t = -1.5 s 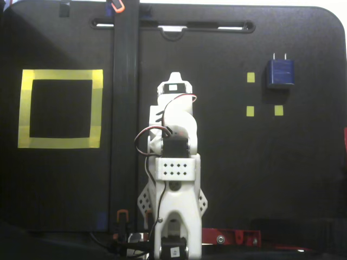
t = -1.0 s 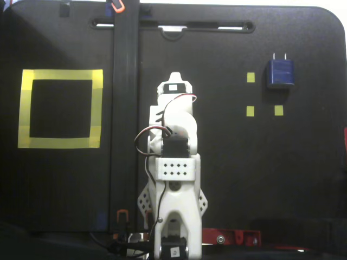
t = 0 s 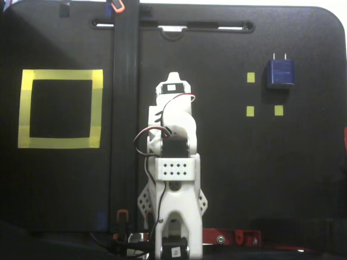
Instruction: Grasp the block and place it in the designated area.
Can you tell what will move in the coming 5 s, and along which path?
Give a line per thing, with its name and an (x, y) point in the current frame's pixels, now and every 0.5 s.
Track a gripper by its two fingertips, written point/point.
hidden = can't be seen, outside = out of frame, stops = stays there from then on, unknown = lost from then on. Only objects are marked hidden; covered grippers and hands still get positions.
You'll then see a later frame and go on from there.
gripper: (174, 74)/(174, 74) (175, 57)/(175, 57) (177, 24)/(177, 24) (182, 18)/(182, 18) (226, 29)/(226, 29) (273, 56)/(273, 56) (289, 67)/(289, 67) (307, 49)/(307, 49) (328, 28)/(328, 28) (311, 40)/(311, 40) (297, 56)/(297, 56)

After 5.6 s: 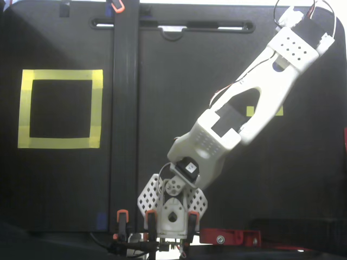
gripper: (295, 59)/(295, 59) (306, 51)/(306, 51) (297, 58)/(297, 58) (296, 58)/(296, 58) (299, 59)/(278, 60) (304, 59)/(263, 60) (303, 65)/(264, 66) (302, 71)/(264, 72) (299, 74)/(262, 75) (298, 74)/(261, 75) (297, 72)/(273, 73)

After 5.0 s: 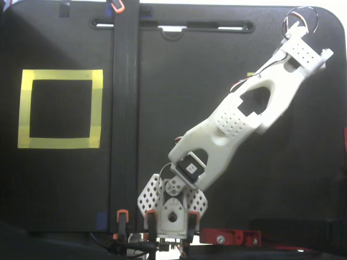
blue USB wall charger: hidden hidden hidden hidden hidden hidden hidden hidden hidden (73, 75) (65, 87)
gripper: (297, 72)/(273, 73) (297, 72)/(273, 74) (295, 75)/(271, 76) (297, 68)/(271, 68) (293, 68)/(266, 67) (288, 68)/(261, 66) (247, 44)/(221, 41) (189, 34)/(164, 30) (136, 42)/(110, 39) (94, 70)/(68, 69) (81, 86)/(54, 87)

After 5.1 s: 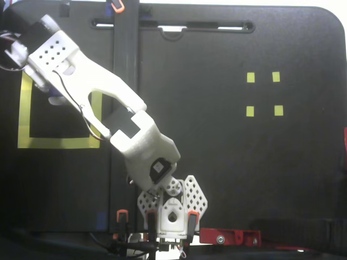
blue USB wall charger: (63, 89) (64, 95) (66, 101) (67, 105) stops
gripper: (79, 88)/(52, 89) (79, 95)/(53, 97) (78, 99)/(53, 101) (82, 105)/(59, 108) (84, 107)/(60, 110) (84, 105)/(45, 110) (85, 105)/(43, 112) (80, 97)/(34, 104) (79, 96)/(30, 102) (81, 96)/(58, 99) (79, 94)/(79, 94)

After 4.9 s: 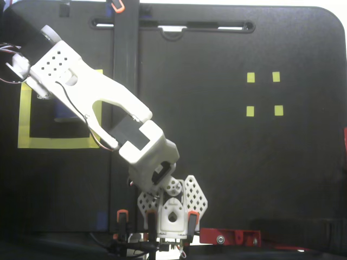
gripper: (80, 95)/(79, 95) (75, 94)/(75, 94) (79, 91)/(79, 91) (108, 67)/(108, 67) (173, 45)/(173, 45) (191, 41)/(191, 41) (195, 16)/(195, 16) (196, 12)/(196, 12) (187, 23)/(187, 23) (184, 33)/(184, 33) (181, 49)/(181, 49)

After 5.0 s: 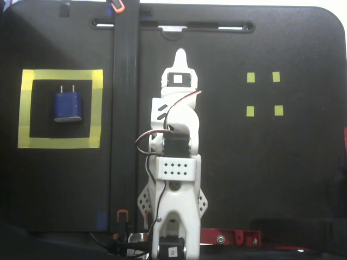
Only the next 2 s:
gripper: (181, 49)/(181, 49) (174, 69)/(174, 69) (174, 74)/(174, 74) stops

